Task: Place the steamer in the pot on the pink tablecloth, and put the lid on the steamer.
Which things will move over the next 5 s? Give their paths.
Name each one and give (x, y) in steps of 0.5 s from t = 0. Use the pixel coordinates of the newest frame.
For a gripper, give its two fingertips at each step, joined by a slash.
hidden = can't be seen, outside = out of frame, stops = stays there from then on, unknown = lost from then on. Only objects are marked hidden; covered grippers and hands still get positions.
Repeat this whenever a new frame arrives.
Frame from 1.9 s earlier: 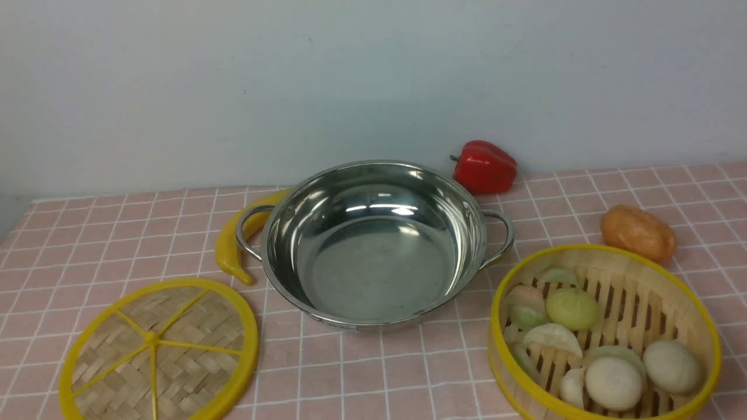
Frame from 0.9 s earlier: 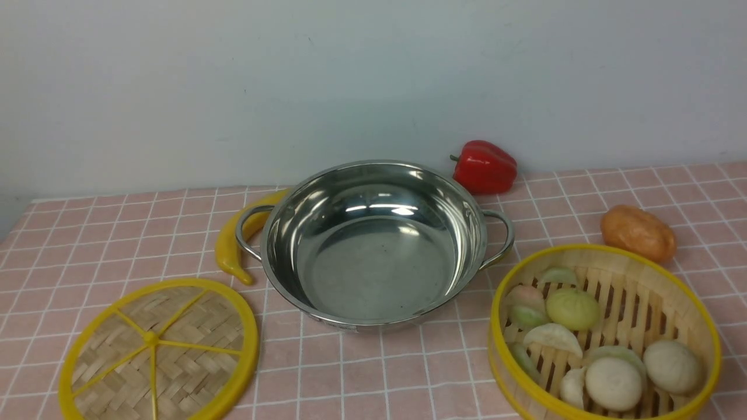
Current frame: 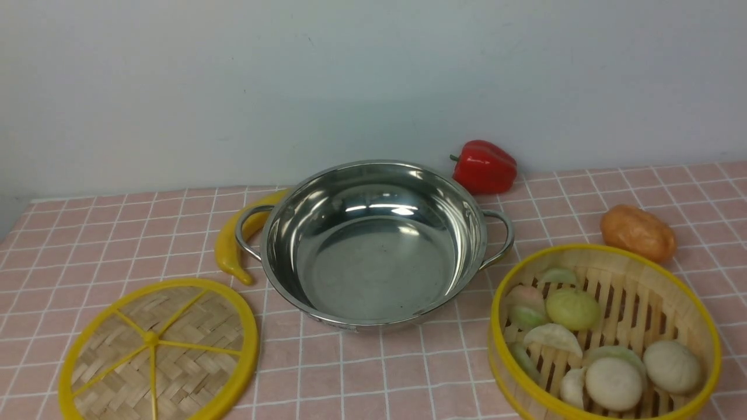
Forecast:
bamboo steamer with buns and dumplings: (603, 341) (603, 341) (603, 341) (603, 341) (610, 325) (619, 305) (486, 215) (386, 205) (377, 238) (373, 242) (373, 243)
robot's left gripper: outside outside outside/(56, 414) outside/(99, 417) (69, 419)/(101, 414) (69, 416)/(101, 411) (70, 414)/(101, 409) (70, 408)/(102, 403) (71, 408)/(102, 402) (75, 381)/(106, 376) (104, 326)/(131, 321)
robot's right gripper: outside outside outside (698, 283)/(724, 283) (673, 320)/(690, 319) (723, 311)/(730, 310) (585, 146)/(591, 145) (442, 186)/(447, 185) (445, 221)/(450, 220) (437, 221)/(455, 219) (433, 98)/(478, 91)

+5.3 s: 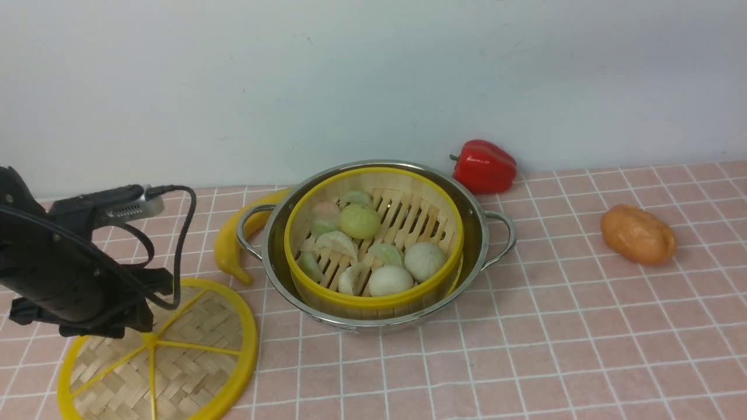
yellow-rimmed woven bamboo lid: (159, 356) (159, 356) (133, 338) (195, 262) (357, 203) (373, 229) (373, 230) (374, 229) (374, 228) (369, 223) (368, 231)
robot's left gripper: (126, 327)/(151, 322) (139, 343)/(162, 339) (140, 347)/(153, 345) (169, 195)/(183, 198) (363, 178)/(374, 183) (369, 200)/(380, 205) (369, 200)/(379, 205) (371, 199)/(382, 204) (371, 196)/(382, 201) (367, 186)/(378, 191) (363, 197)/(374, 202)

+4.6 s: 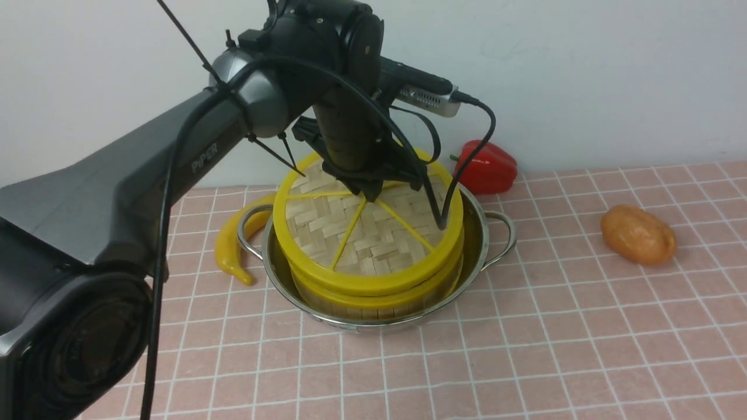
robot's left gripper: (364, 189)/(375, 194) (363, 201)/(374, 205) (366, 202)/(377, 207) (366, 199)/(377, 204) (368, 207)/(378, 212) (344, 156)/(386, 178) (288, 70)/(343, 89) (168, 282)/(168, 282) (98, 358)/(98, 358) (98, 370)/(104, 373) outside

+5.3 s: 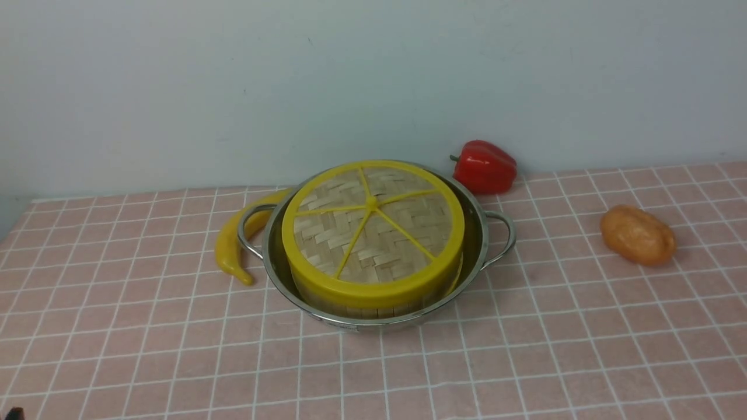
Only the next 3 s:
robot's left gripper: outside outside/(14, 409) outside/(16, 409) outside/(19, 410) stops

